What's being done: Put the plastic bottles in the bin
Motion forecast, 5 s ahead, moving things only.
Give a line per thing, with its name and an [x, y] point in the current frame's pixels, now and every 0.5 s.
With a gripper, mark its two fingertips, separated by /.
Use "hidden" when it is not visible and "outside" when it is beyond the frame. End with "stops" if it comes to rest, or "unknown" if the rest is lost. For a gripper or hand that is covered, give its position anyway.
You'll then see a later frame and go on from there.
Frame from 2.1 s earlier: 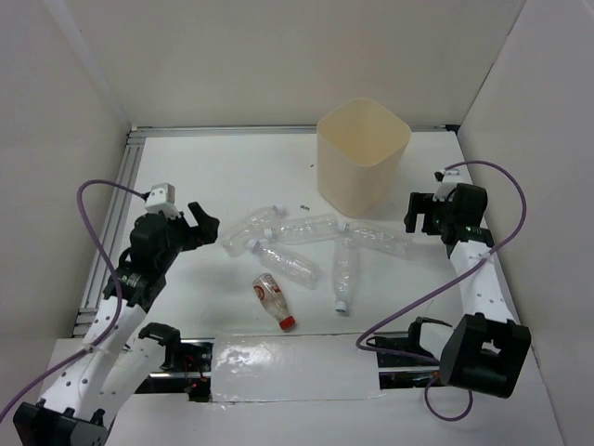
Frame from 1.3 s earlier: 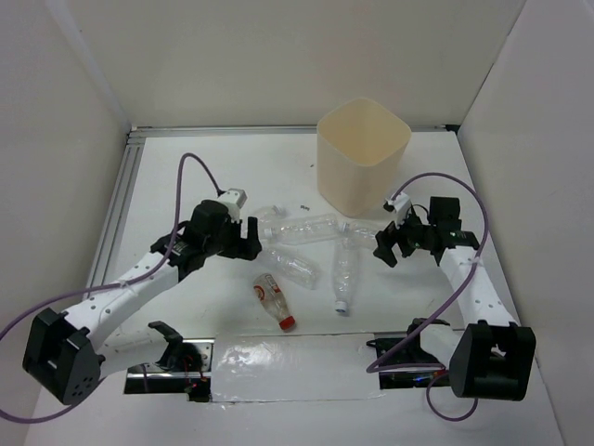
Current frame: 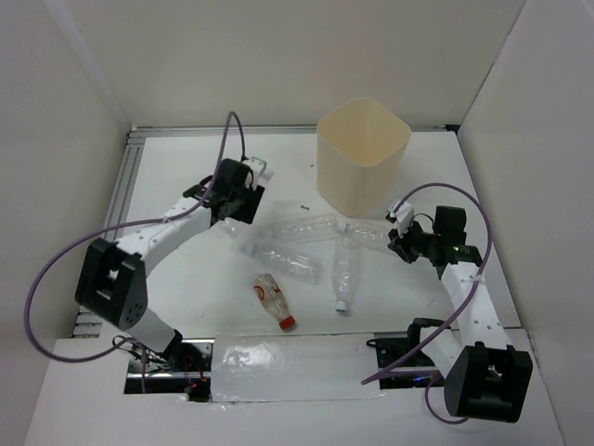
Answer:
clear plastic bottle: [245, 202] [327, 75] [356, 105] hidden hidden hidden hidden hidden hidden hidden hidden
clear plastic bottle: [375, 237] [374, 235] [374, 235] [374, 235] [372, 231] [370, 196] [371, 121] [367, 105] hidden hidden [377, 162]
bottle with red cap and label: [273, 301] [273, 301] [273, 301] [273, 301] [273, 301] [273, 301] [273, 301] [273, 301] [273, 301] [272, 296] [286, 251]
robot's left gripper: [235, 207]/[252, 214] [323, 85]/[339, 95] [349, 112]/[372, 115] [312, 115]/[340, 121] [245, 258]/[272, 256] [249, 255]/[276, 247] [251, 259]/[277, 246] [246, 284]/[274, 273] [248, 290]/[277, 280] [260, 293]/[276, 289] [267, 242]/[284, 244]
robot's right gripper: [388, 246]/[391, 242] [384, 254]/[400, 234] [389, 248]/[413, 227] [389, 258]/[407, 235] [390, 255]/[395, 239] [398, 229]/[404, 208] [403, 152]/[414, 131] [399, 126]/[407, 98] [396, 137]/[405, 101] [392, 166]/[410, 135] [381, 217]/[400, 193]

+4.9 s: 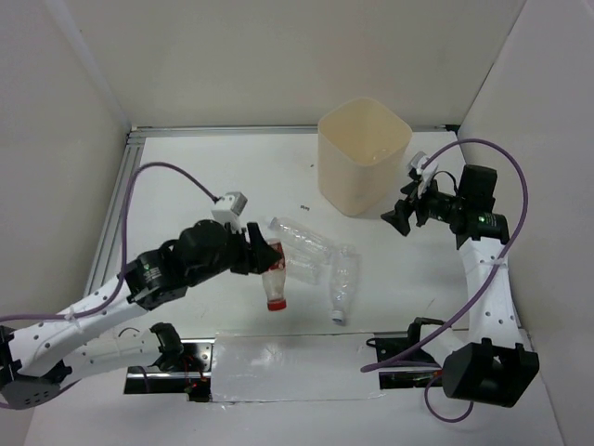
bottle with red cap and label: [274, 273] [358, 129] [352, 159] stops
clear plastic bottle: [343, 283] [343, 283] [343, 283] [343, 283] [343, 283] [342, 283] [335, 256] [329, 201] [343, 122] [361, 149] [362, 150]
robot's left gripper: [264, 251]/[281, 254] [343, 96]/[363, 95] [333, 98]/[364, 94] [272, 158]/[305, 164] [230, 268]/[259, 267] [232, 283]/[259, 277] [239, 278]/[265, 266] [249, 267]/[273, 250] [267, 266]/[289, 249] [279, 261]/[297, 247] [276, 271]/[293, 261]
robot's right gripper: [382, 214]/[400, 191] [382, 234]/[384, 231] [360, 247]/[373, 234] [348, 262]/[356, 233] [364, 279]/[350, 250] [355, 286]/[335, 263] [362, 292]/[349, 277] [330, 196]/[330, 172] [341, 132]/[358, 102] [351, 147]/[364, 119] [339, 178]/[345, 146]

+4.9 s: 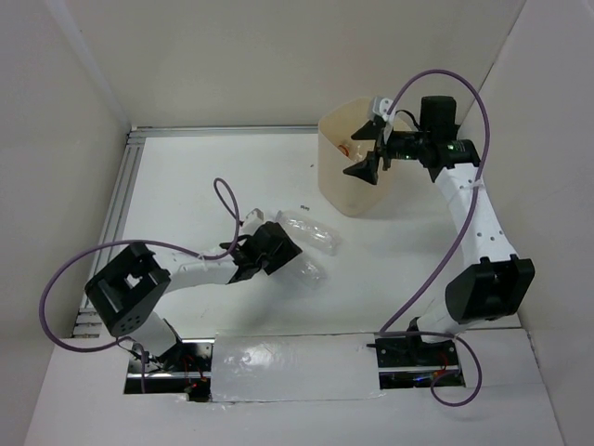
clear plastic bottle: [291, 259] [279, 246] [302, 115] [345, 99] [363, 129] [365, 139] [365, 139] [365, 139] [365, 139] [360, 141] [354, 141]
clear plastic bottle: [308, 230] [307, 230] [307, 230] [307, 229] [307, 229] [307, 229] [305, 225] [293, 210] [333, 116] [348, 122] [345, 136]
robot's left gripper: [283, 262]/[299, 250] [265, 251]/[283, 245] [291, 115]/[308, 106] [336, 95]/[355, 89] [339, 105]/[365, 100] [274, 133]/[302, 130] [207, 244]/[232, 236] [209, 255]/[234, 245] [219, 250]/[243, 242] [224, 247]/[249, 241] [231, 247]/[258, 242]
robot's right gripper: [343, 170]/[350, 138] [338, 198]/[338, 194] [375, 191]/[376, 189] [369, 224]/[386, 200] [363, 231]/[379, 204] [322, 230]/[331, 202] [296, 236]/[310, 212] [289, 232]/[294, 217] [325, 118]/[338, 98] [344, 140]/[364, 118] [375, 121]/[405, 101]

